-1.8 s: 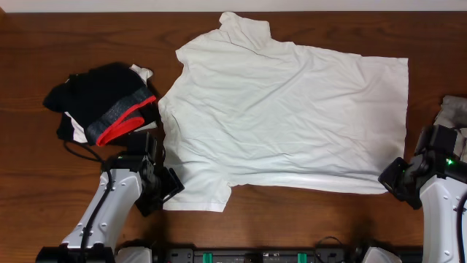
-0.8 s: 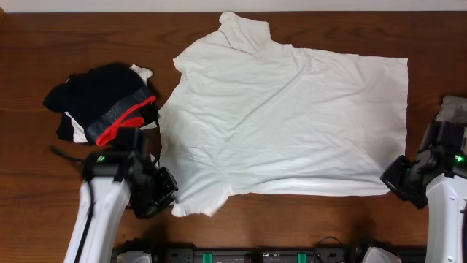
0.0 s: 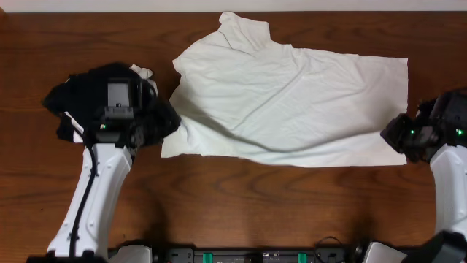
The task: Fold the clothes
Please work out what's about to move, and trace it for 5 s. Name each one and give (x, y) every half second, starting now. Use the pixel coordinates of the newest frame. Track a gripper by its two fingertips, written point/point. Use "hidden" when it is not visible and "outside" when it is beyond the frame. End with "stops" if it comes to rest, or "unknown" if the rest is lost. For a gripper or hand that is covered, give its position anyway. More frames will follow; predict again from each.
white t-shirt: (281, 102) (283, 95) (283, 95) (283, 95) (283, 95) (283, 95) (283, 95) (283, 95) (287, 104) (288, 115) (288, 115)
robot's left gripper: (179, 116)/(180, 116) (179, 87)/(180, 86) (177, 86)/(188, 81) (159, 128)/(178, 118) (156, 129)/(170, 124) (169, 130)/(172, 129) (170, 131)/(171, 130) (170, 132)/(171, 131) (163, 139)/(164, 139) (152, 145)/(164, 141) (157, 135)/(172, 132)
robot's right gripper: (384, 133)/(384, 133) (382, 110)/(382, 110) (381, 101)/(389, 109) (368, 127)/(380, 141) (369, 144)/(384, 158) (369, 146)/(384, 160) (392, 154)/(405, 168) (391, 158)/(392, 158) (412, 164)/(412, 164) (418, 165)/(427, 177) (406, 133)/(417, 147)

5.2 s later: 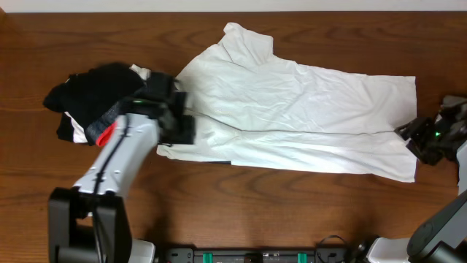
robot's left gripper: (183, 132)/(198, 134) (201, 133)/(215, 139) (213, 134)/(213, 135) (216, 110)/(217, 110) (209, 110)/(213, 112) (219, 129)/(227, 133) (217, 139)/(225, 144) (217, 144)/(219, 145) (222, 120)/(224, 121) (228, 97)/(229, 98) (210, 95)/(228, 107)

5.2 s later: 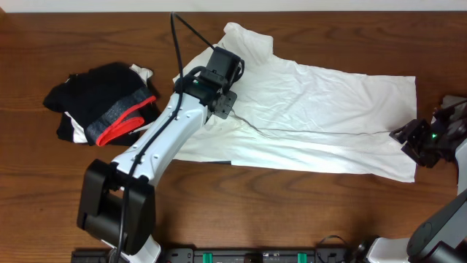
robot's left gripper: (210, 94)/(224, 102) (219, 115)/(232, 122) (227, 114)/(228, 114) (235, 95)/(236, 96) (213, 106)/(231, 119) (209, 119)/(221, 128) (206, 124)/(209, 127) (203, 108)/(204, 108) (195, 83)/(208, 96) (174, 98)/(193, 110) (184, 117)/(205, 126)
robot's right gripper: (392, 134)/(402, 147) (391, 135)/(402, 148) (391, 135)/(401, 148) (391, 135)/(401, 148) (391, 135)/(401, 148) (391, 135)/(401, 148) (391, 135)/(401, 148) (391, 135)/(401, 148) (391, 135)/(401, 148) (393, 144)/(404, 157) (393, 140)/(402, 151)

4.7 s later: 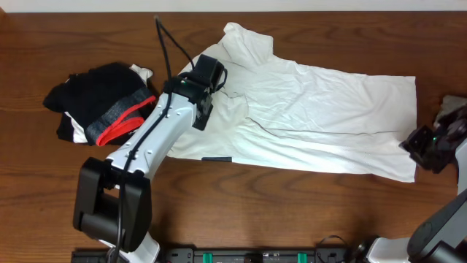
robot's left gripper: (176, 107)/(197, 117) (183, 127)/(204, 135) (181, 146)/(201, 154) (183, 143)/(203, 151) stops
robot's right gripper: (402, 144)/(410, 154) (383, 138)/(390, 148) (389, 129)/(389, 129) (399, 120)/(401, 127) (349, 122)/(350, 123) (306, 125)/(306, 125) (293, 138)/(299, 137) (299, 128)/(299, 128) (290, 130)/(296, 129) (287, 137)/(290, 136) (299, 117)/(301, 117)

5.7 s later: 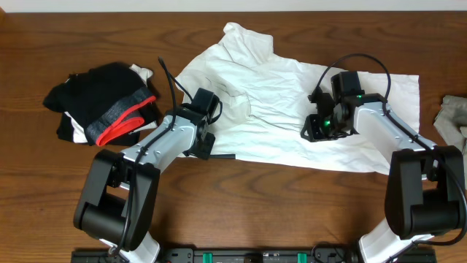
robot's right gripper: (301, 134)/(310, 134) (296, 133)/(303, 131) (298, 133)/(304, 131) (297, 134)/(303, 131) (296, 133)/(297, 132) (294, 134)/(297, 132) (296, 132)/(296, 132) (290, 136)/(301, 132) (292, 133)/(297, 130) (288, 136)/(296, 133) (293, 128)/(293, 128)

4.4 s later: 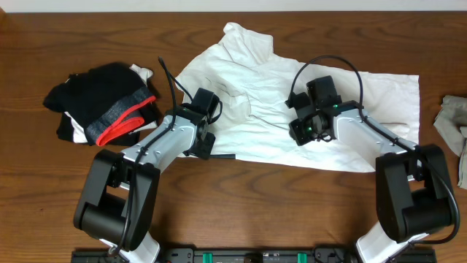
robot's right gripper: (289, 134)/(296, 131) (293, 130)/(293, 130) (294, 112)/(298, 110) (315, 118)/(323, 118) (322, 132)/(322, 132) (329, 115)/(329, 115) (356, 129)/(361, 131) (364, 141)/(364, 141) (368, 114)/(368, 114) (385, 125)/(390, 130) (398, 111)/(412, 120)

